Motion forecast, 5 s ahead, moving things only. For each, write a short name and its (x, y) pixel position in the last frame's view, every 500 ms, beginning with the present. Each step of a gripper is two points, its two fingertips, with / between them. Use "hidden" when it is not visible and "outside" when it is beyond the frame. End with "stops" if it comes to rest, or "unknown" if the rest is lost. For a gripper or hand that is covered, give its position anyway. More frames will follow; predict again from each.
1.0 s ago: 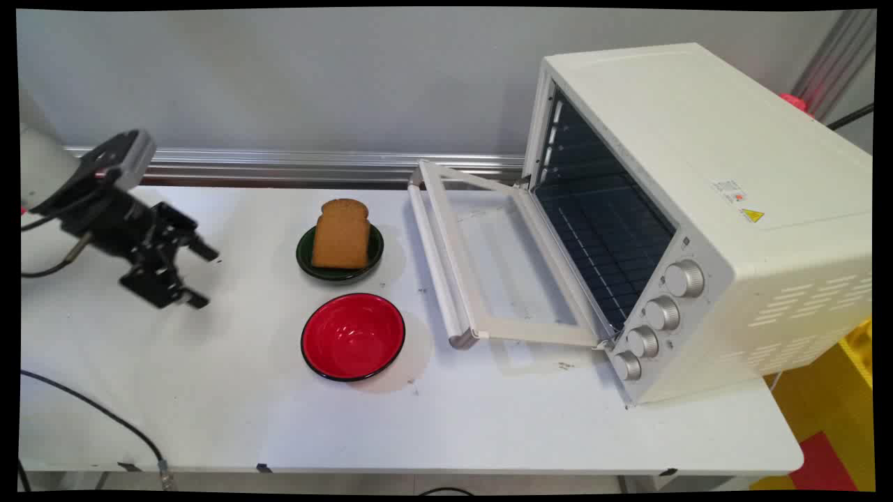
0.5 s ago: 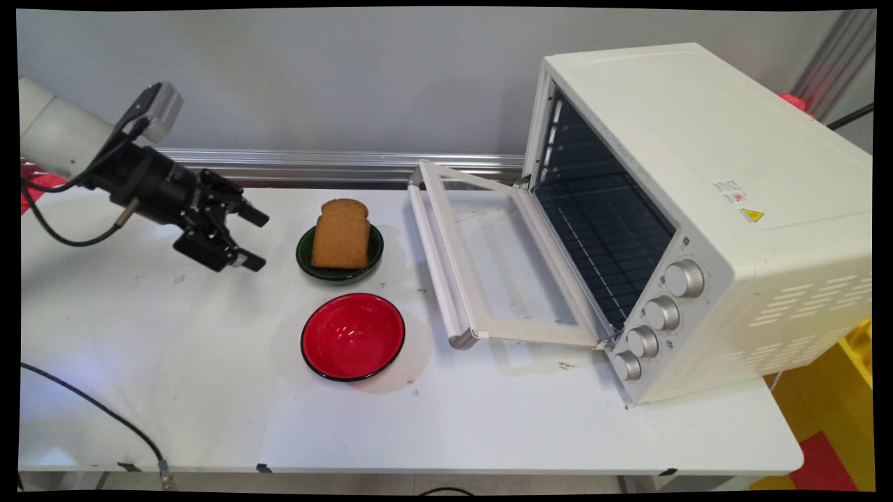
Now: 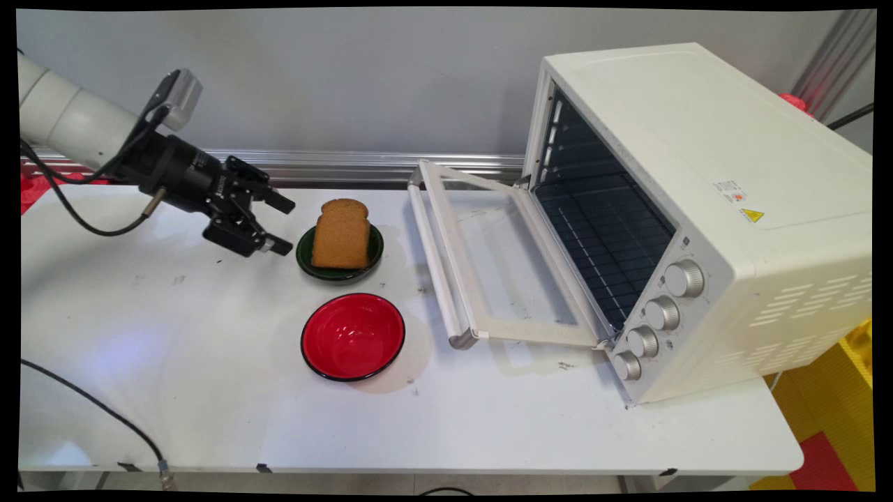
white oven door with glass: (501, 255) (501, 255) (501, 255) (501, 255) (501, 255) (501, 255) (501, 255) (505, 251) (511, 243) (520, 234) (531, 225)
black robot gripper: (293, 206)/(290, 250) (315, 225)/(314, 235) (341, 240)/(338, 247) (376, 255)/(373, 261) (399, 262)/(397, 269) (416, 266)/(413, 272) (428, 264)/(426, 270) (437, 256)/(434, 263) (446, 243)/(443, 250) (463, 226)/(460, 232) (488, 211)/(485, 217)

